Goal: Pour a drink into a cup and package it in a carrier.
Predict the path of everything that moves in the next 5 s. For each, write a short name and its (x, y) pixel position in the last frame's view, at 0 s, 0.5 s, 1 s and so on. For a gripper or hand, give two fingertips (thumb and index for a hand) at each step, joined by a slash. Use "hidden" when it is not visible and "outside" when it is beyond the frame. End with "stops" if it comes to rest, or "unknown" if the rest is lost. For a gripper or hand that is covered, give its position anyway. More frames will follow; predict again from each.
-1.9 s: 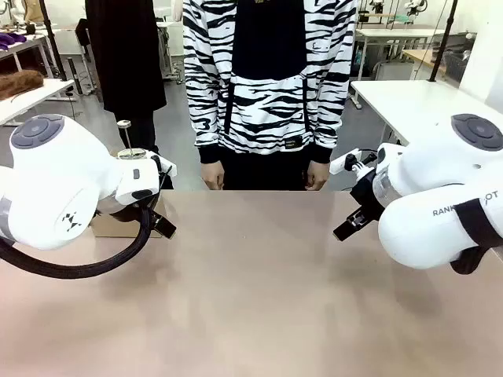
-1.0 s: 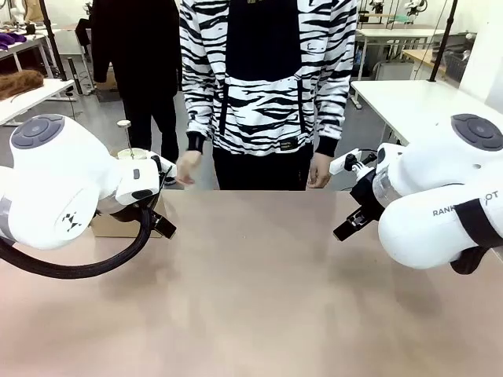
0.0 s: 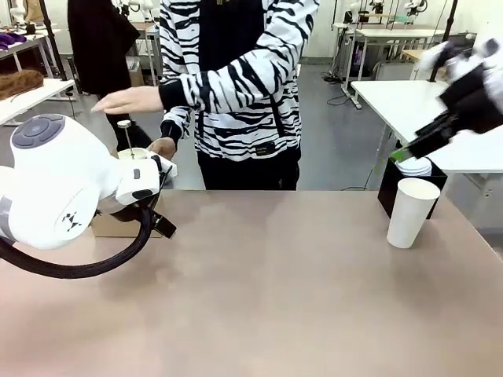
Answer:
glass French press: (139, 176) (139, 176) (139, 176) (139, 176) (139, 176) (141, 175) (159, 149) (179, 125) (195, 113) (208, 108) (219, 108)
hand on the left: (147, 150)/(151, 161) (147, 150)/(151, 161) (148, 149)/(152, 161) (149, 150)/(152, 161) (149, 151)/(153, 162) (151, 148)/(155, 160) (159, 124)/(158, 135) (171, 101)/(167, 113) (183, 89)/(180, 101) (196, 83)/(193, 95) (208, 82)/(204, 94)
hand on the right: (109, 109)/(92, 110) (112, 124)/(95, 123) (114, 138)/(98, 136) (119, 152)/(104, 148) (122, 155)/(108, 152) (125, 155)/(113, 152) (146, 125)/(133, 124) (172, 97)/(157, 96) (193, 82)/(178, 80) (209, 77)/(194, 71) (221, 78)/(206, 71)
robot's right gripper: (419, 137)/(398, 156) (457, 144)/(449, 165) (454, 138)/(444, 160) (499, 165)/(494, 185) (491, 194)/(486, 213) (485, 195)/(482, 213) (455, 202)/(450, 219) (434, 206)/(430, 224) (423, 204)/(420, 221) (409, 204)/(406, 220) (399, 202)/(396, 217)

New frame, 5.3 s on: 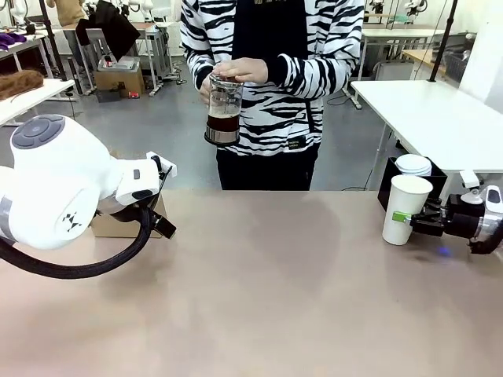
white paper cup: (405, 210) (406, 210) (376, 188) (346, 166) (316, 163) (306, 167) stops
glass French press: (224, 108) (225, 108) (225, 107) (225, 106) (232, 108) (251, 114) (269, 122) (274, 126) stops
hand on the left: (214, 81)/(209, 94) (215, 79)/(210, 93) (216, 76)/(210, 92) (217, 73)/(211, 92) (224, 77)/(220, 93) (244, 84)/(240, 98) (268, 91)/(263, 104) (282, 96)/(275, 108) (288, 96)/(280, 108) (291, 94)/(284, 106) (286, 93)/(279, 105)
hand on the right: (227, 79)/(213, 71) (229, 78)/(215, 70) (233, 76)/(217, 68) (236, 74)/(220, 67) (246, 76)/(235, 68) (260, 76)/(262, 75) (275, 78)/(289, 89) (282, 83)/(299, 100) (284, 85)/(302, 104) stops
robot's right gripper: (394, 202)/(393, 215) (395, 203)/(394, 215) (396, 188)/(394, 202) (343, 153)/(338, 164) (306, 160)/(300, 170) (303, 162)/(296, 172) stops

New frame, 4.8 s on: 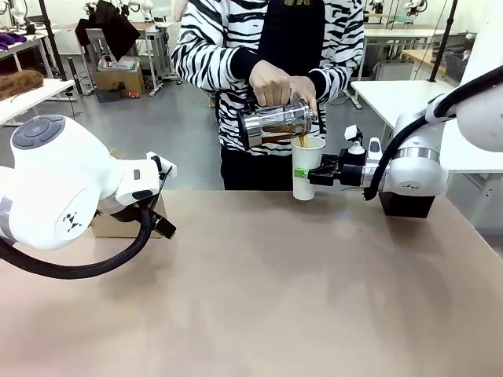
glass French press: (277, 124) (273, 126) (250, 129) (191, 152) (158, 167) (148, 172) (142, 175) stops
hand on the left: (291, 91)/(284, 103) (278, 96)/(271, 108) (242, 104)/(239, 118) (193, 128)/(191, 139) (167, 143)/(167, 152) (157, 149)/(160, 158) (196, 183)/(193, 188) (208, 187)/(203, 193) (227, 187)/(225, 194) (253, 188)/(257, 198) (279, 188)/(288, 201)
hand on the right: (287, 86)/(305, 105) (280, 82)/(297, 100) (246, 82)/(252, 96) (193, 109)/(185, 119) (185, 129)/(176, 138) (211, 138)/(208, 149) (285, 156)/(284, 171) (313, 154)/(318, 163) (336, 135)/(345, 142) (336, 111)/(342, 121) (336, 86)/(339, 99)

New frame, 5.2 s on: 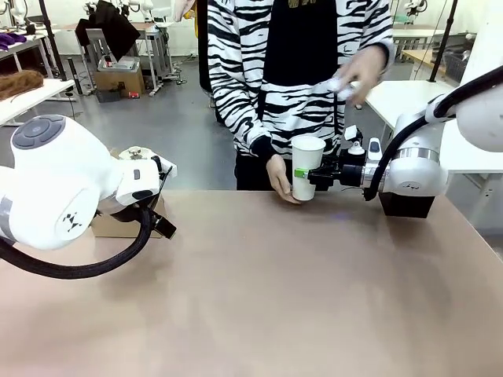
white paper cup: (307, 167) (307, 167) (307, 167) (307, 167) (307, 167) (307, 167) (307, 167) (307, 167) (315, 138) (329, 90) (342, 67)
glass French press: (142, 175) (142, 175) (142, 175) (142, 175) (142, 175) (142, 175) (142, 175) (142, 175) (175, 167) (229, 153) (292, 133)
white plastic lid: (343, 87) (309, 138) (307, 142) (307, 143) (307, 143) (308, 143) (308, 143) (308, 143) (318, 109) (334, 52) (348, 23)
hand on the left: (289, 188)/(301, 202) (296, 193)/(302, 202) (299, 193)/(301, 201) (300, 192)/(301, 201) (300, 192)/(300, 201) (284, 182)/(286, 192) (216, 164)/(220, 174) (135, 145)/(142, 155) (173, 138)/(176, 150) (225, 124)/(221, 140) (282, 114)/(280, 126)
hand on the right: (336, 76)/(338, 90) (303, 127)/(308, 143) (295, 133)/(303, 147) (288, 138)/(297, 151) (286, 140)/(293, 153) (307, 116)/(313, 127) (309, 132)/(313, 143) (305, 159)/(306, 170) (312, 158)/(314, 166) (320, 155)/(323, 161) outside
robot's right gripper: (301, 163)/(295, 172) (301, 163)/(295, 172) (301, 162)/(295, 172) (301, 162)/(295, 172) (301, 162)/(295, 172) (301, 163)/(295, 172) (301, 163)/(295, 172) (301, 163)/(295, 172) (302, 151)/(296, 160) (320, 87)/(315, 91) (341, 41)/(337, 44)

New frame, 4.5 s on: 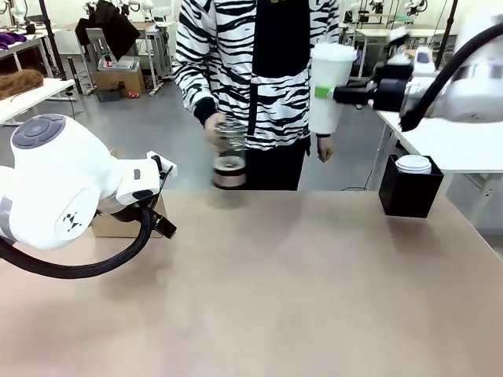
white paper cup: (329, 90) (342, 67) (352, 50) stops
glass French press: (229, 153) (292, 133) (348, 112) (373, 94) (393, 86) (402, 79) (409, 73) (428, 80) (438, 85) stops
white plastic lid: (334, 52) (348, 23) (360, 0) stops
hand on the left: (225, 124)/(221, 140) (282, 114)/(280, 126) (332, 101)/(332, 111) (360, 84)/(359, 94) (384, 76)/(383, 85) (395, 71)/(393, 80) (403, 67)/(401, 76) (423, 74)/(421, 83) (434, 80)/(431, 90) (426, 84)/(422, 93) (369, 95)/(365, 102)
robot's left gripper: (172, 235)/(146, 217) (172, 235)/(146, 217) (172, 235)/(146, 217) (172, 235)/(146, 217) (172, 235)/(146, 217) (167, 219)/(140, 203) (138, 166)/(100, 156) (130, 144)/(92, 142) (132, 141)/(94, 139) (137, 159)/(100, 158) (121, 162)/(113, 162)
robot's right gripper: (320, 87)/(315, 91) (341, 41)/(337, 44) (341, 46)/(337, 49) stops

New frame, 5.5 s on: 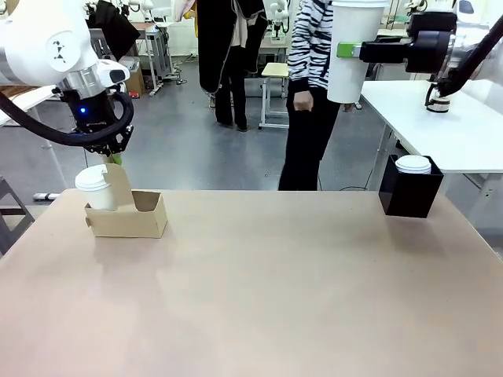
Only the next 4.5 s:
brown cardboard cup carrier: (126, 206) (126, 206) (127, 202) (142, 193) (169, 191) (207, 225) (231, 242) (237, 248) stops
white paper cup with lid: (101, 196) (101, 196) (101, 193) (114, 183) (139, 179) (179, 211) (206, 229) (213, 235) stops
hand on the left: (312, 106)/(307, 111) (276, 113)/(272, 118) (248, 119)/(244, 123) (242, 123)/(237, 127) (241, 128)/(237, 132) (220, 141)/(216, 145) (211, 154)/(206, 159) (217, 164)/(212, 169) (220, 180)/(215, 184) (216, 191)/(210, 196)
hand on the right: (345, 108)/(347, 112) (334, 111)/(336, 115) (325, 115)/(326, 119) (319, 126)/(320, 131) (314, 139)/(315, 144) (302, 143)/(303, 148) (305, 151)/(305, 156) (311, 168)/(310, 173) (316, 175)/(315, 180) (314, 177)/(313, 182)
robot's left gripper: (121, 163)/(113, 163) (113, 164)/(112, 164) (115, 163)/(114, 163) (111, 134)/(111, 134) (158, 130)/(157, 130) (201, 168)/(200, 168) (232, 193)/(231, 193) (241, 201)/(240, 201) (245, 205)/(244, 205) (259, 204)/(231, 203)

